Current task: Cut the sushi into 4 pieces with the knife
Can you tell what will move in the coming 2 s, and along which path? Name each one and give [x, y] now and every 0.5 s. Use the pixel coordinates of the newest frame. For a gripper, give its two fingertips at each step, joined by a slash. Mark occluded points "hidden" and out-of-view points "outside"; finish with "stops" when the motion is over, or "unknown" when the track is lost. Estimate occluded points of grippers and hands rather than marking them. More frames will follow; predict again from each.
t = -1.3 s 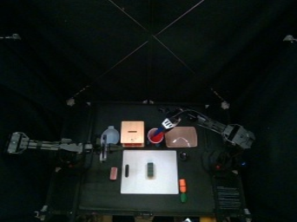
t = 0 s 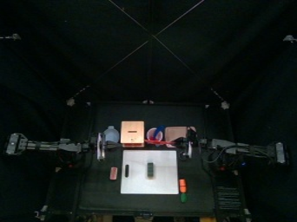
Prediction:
red knife: [161, 142] [153, 151] [151, 153] stops
left gripper: [121, 147]/[121, 145] [129, 156]/[128, 148] [136, 158]/[135, 150] [140, 157]/[139, 151] [141, 155]/[141, 151]
right gripper: [169, 142]/[169, 144] [161, 150]/[161, 152] [159, 152]/[159, 154] stops

